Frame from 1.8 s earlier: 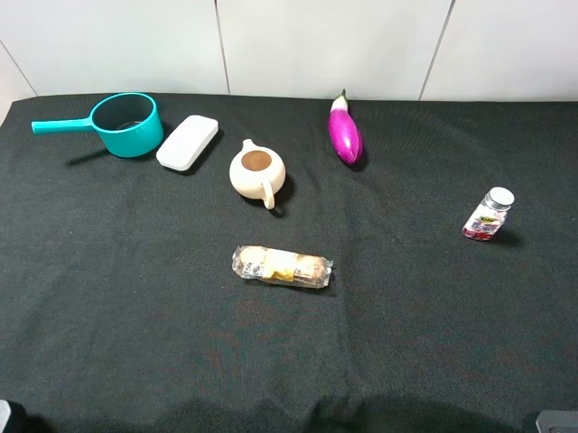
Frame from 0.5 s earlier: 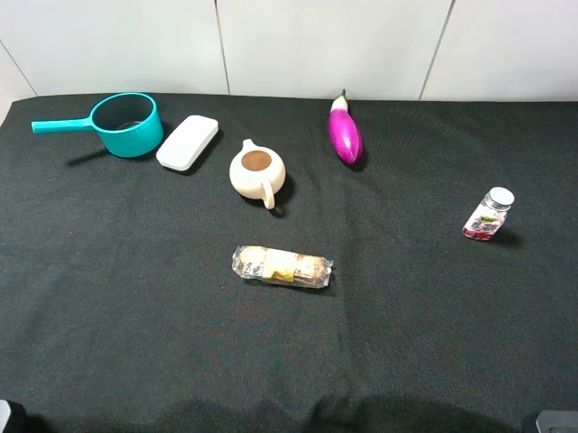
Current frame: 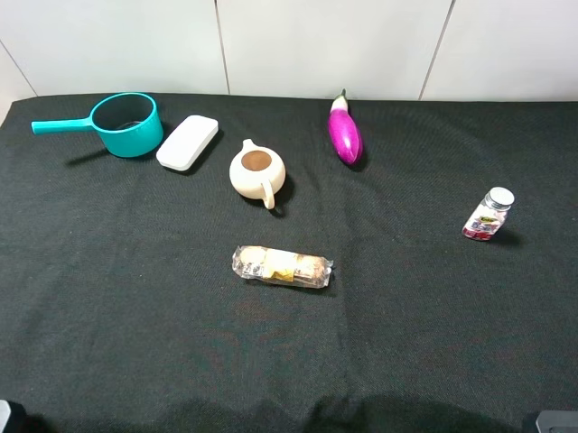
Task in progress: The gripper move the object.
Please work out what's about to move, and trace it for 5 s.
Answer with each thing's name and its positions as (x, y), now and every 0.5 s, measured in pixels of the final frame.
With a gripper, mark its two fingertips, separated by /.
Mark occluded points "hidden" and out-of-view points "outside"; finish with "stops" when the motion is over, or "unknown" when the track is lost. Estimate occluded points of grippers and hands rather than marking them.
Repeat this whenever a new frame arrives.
black robot gripper: outside outside outside outside outside (519, 26)/(576, 23) (461, 40)/(524, 35) (379, 57)/(443, 49) (323, 72)/(384, 67) (316, 100)/(373, 95) (322, 117)/(377, 112)

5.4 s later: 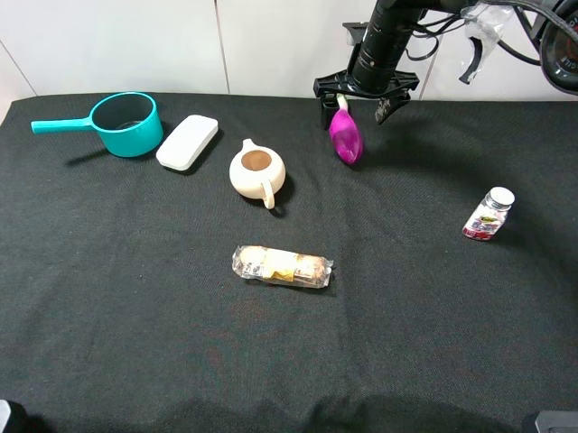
purple toy eggplant: (344, 132) (345, 132) (345, 132) (346, 132) (347, 132) (347, 132) (350, 132) (353, 132) (356, 130) (358, 127) (361, 119)
black robot gripper: (326, 129)/(379, 124) (325, 141)/(376, 135) (325, 148)/(375, 142) (326, 150)/(377, 142) (328, 152)/(378, 144) (330, 154)/(378, 146) (334, 154)/(375, 147) (339, 154)/(371, 147) (342, 151)/(372, 145) (345, 148)/(375, 141) (347, 141)/(379, 133)

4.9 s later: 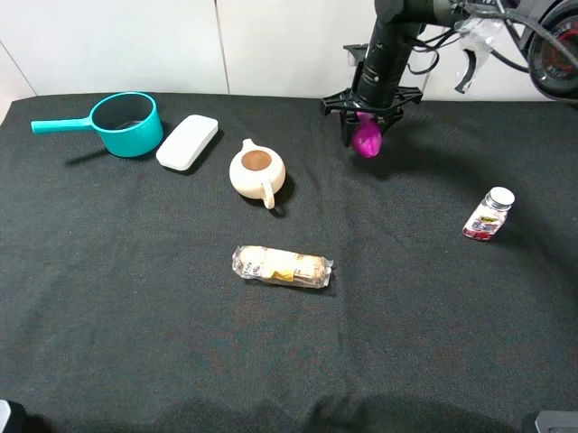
purple toy eggplant: (360, 124) (365, 100) (366, 61) (337, 44) (284, 54) (235, 83) (212, 122) (195, 151) (191, 168) (194, 184) (198, 198)
black robot gripper: (347, 146)/(377, 139) (349, 123)/(383, 114) (350, 84)/(385, 73) (319, 69)/(356, 55) (269, 83)/(306, 64) (226, 119)/(258, 93) (207, 161)/(236, 132) (195, 191)/(220, 160) (192, 205)/(215, 175) (194, 218)/(215, 191) (196, 230)/(216, 204)

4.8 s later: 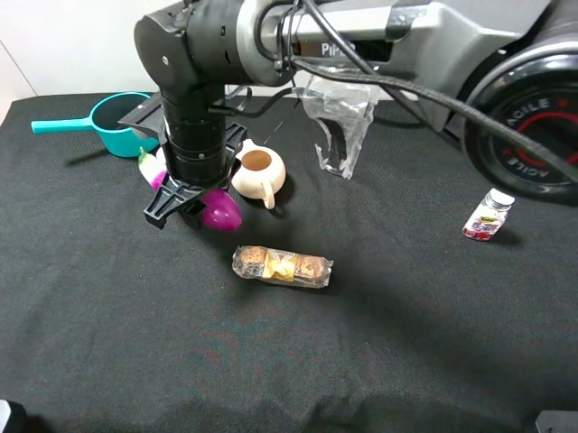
purple toy eggplant: (197, 196) (199, 204) (201, 209) (202, 214) (203, 216) (204, 219) (204, 222) (203, 220) stops
black robot gripper: (195, 227)/(215, 201) (199, 235)/(217, 210) (202, 240)/(220, 215) (204, 243)/(221, 218) (204, 244)/(221, 220) (206, 248)/(223, 224) (207, 251)/(224, 226) (204, 248)/(224, 221) (198, 251)/(228, 212) (196, 253)/(231, 209) (200, 230)/(240, 183)

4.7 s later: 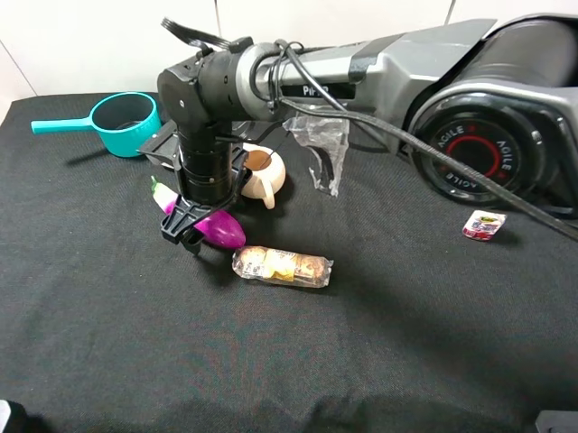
black robot gripper: (195, 254)/(232, 207) (203, 212)/(246, 164) (240, 158)/(287, 115) (336, 133)/(378, 104) (441, 120)/(476, 105) (546, 108)/(574, 106) outside outside outside outside outside

